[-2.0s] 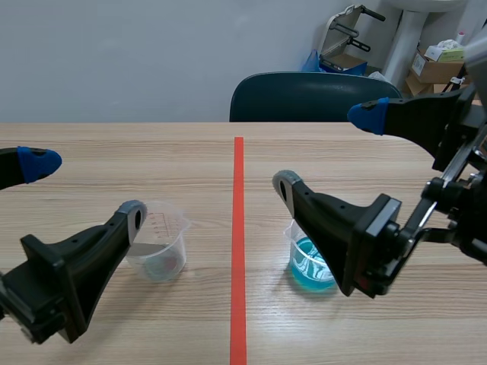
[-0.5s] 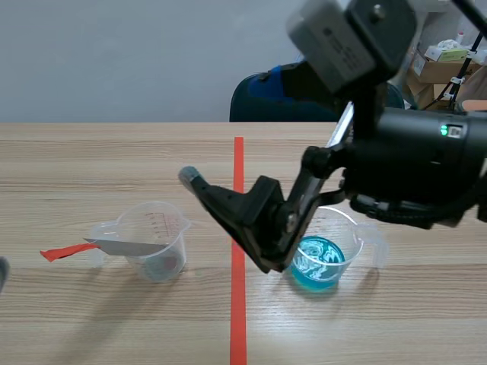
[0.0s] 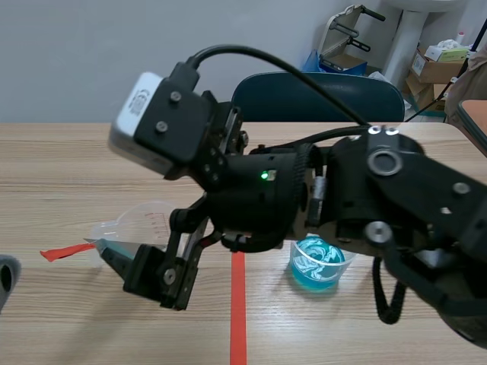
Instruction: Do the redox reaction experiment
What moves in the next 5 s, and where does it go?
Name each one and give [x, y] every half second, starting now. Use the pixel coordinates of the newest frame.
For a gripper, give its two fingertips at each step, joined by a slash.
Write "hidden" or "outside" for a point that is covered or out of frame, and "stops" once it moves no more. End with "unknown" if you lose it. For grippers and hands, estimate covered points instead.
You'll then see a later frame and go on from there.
metal strip with red tab: [113, 249] [113, 249] [113, 249] [114, 241] [114, 232] [101, 195] [91, 142] [79, 118] stops
robot's right gripper: [108, 236]/[154, 146] [52, 264]/[92, 175] [55, 257]/[92, 181] [70, 220]/[88, 186] [79, 202]/[80, 200] [63, 139]/[64, 138] [40, 79]/[42, 78] [20, 37]/[21, 35] [23, 43]/[24, 42] stops

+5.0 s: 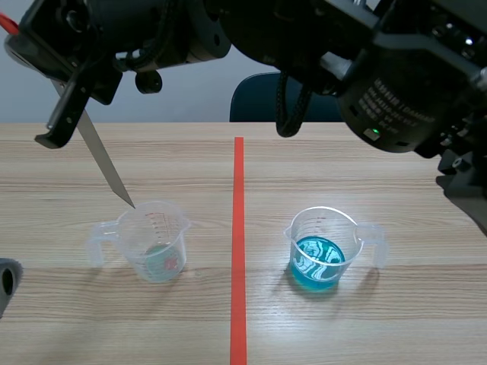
metal strip with red tab: [80, 122] [79, 122] [79, 122] [79, 122] [79, 122] [85, 121] [147, 130] [245, 130] [304, 135] [326, 148] [340, 156]
robot's right gripper: [23, 43]/[24, 42] [23, 43]/[24, 42] [23, 43]/[24, 42] [23, 43]/[24, 42] [23, 43]/[24, 42] [25, 43]/[26, 41] [107, 51]/[108, 49] [225, 54]/[225, 52] [308, 72]/[308, 70] [332, 96]/[332, 94] [332, 96]/[332, 94]

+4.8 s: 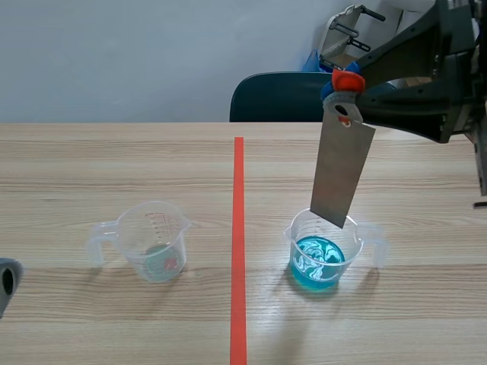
robot's left gripper: outside outside outside outside outside outside outside outside [18, 201]/[69, 212] [176, 183]/[176, 183] [250, 197]/[250, 197]

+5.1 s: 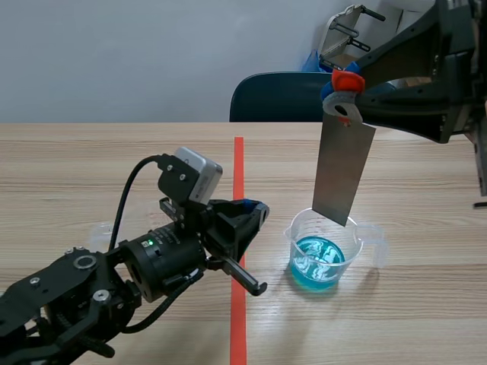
robot's left gripper: [260, 198]/[260, 198] [280, 207]/[280, 207] [280, 206]/[280, 206] [253, 233]/[262, 240] [203, 220]/[256, 268] [184, 213]/[244, 272] stops

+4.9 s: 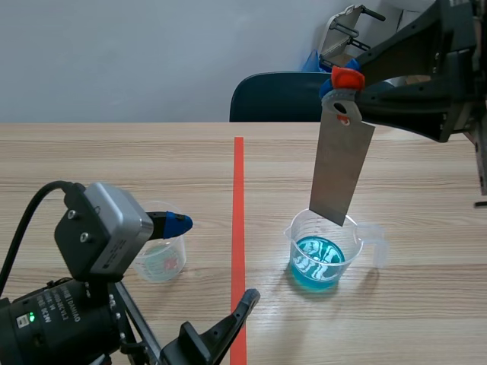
metal strip with red tab: [339, 154] [339, 154] [339, 154] [342, 155] [329, 160] [330, 183] [329, 191] [327, 208] [326, 222] [326, 226] [326, 230]
robot's right gripper: [331, 94]/[331, 91] [331, 94]/[331, 91] [331, 94]/[331, 91] [332, 96]/[332, 94] [322, 103]/[321, 101] [315, 149]/[315, 148] [318, 140]/[318, 138] [320, 151]/[320, 149] [314, 192]/[314, 191] stops

